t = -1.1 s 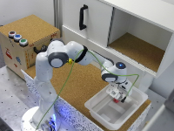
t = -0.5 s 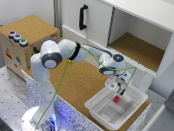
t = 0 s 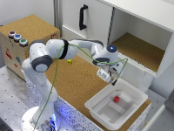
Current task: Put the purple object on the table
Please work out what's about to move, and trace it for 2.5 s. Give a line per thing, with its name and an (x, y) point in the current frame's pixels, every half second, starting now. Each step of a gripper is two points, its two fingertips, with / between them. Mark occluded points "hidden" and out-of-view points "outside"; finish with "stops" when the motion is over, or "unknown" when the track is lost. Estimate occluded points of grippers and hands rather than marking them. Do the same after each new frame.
dark purple round object: (111, 78) (101, 75) (99, 78) (97, 81) stops
gripper: (113, 73)/(110, 71) (102, 70)/(99, 68) (99, 75)/(96, 73) (99, 78)/(96, 76) (101, 77)/(97, 75) (104, 72)/(97, 67)

